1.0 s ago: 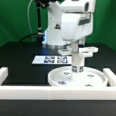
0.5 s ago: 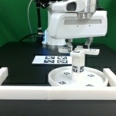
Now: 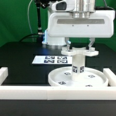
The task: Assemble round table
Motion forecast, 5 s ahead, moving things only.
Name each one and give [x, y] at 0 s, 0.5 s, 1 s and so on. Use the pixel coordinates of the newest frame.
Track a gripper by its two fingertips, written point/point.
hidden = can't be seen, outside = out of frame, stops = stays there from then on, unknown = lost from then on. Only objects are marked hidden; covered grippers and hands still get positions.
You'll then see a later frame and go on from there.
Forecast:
gripper: [72, 51]/[86, 51] [72, 51]/[86, 52] [74, 51]/[84, 52] [77, 51]/[82, 52] [77, 50]/[82, 53] [76, 45]/[84, 46] [74, 46]/[89, 47] [73, 46]/[92, 46] [72, 46]/[92, 46] [72, 47]/[89, 45] [78, 47]/[86, 45]

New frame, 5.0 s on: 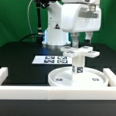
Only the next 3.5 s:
gripper: [78, 47]/[86, 45] [80, 48]/[81, 45] [82, 50]/[77, 47] [81, 54]/[77, 50] [80, 54]/[77, 51] [78, 53]/[80, 51] [75, 52]/[83, 51] [74, 52]/[85, 52]

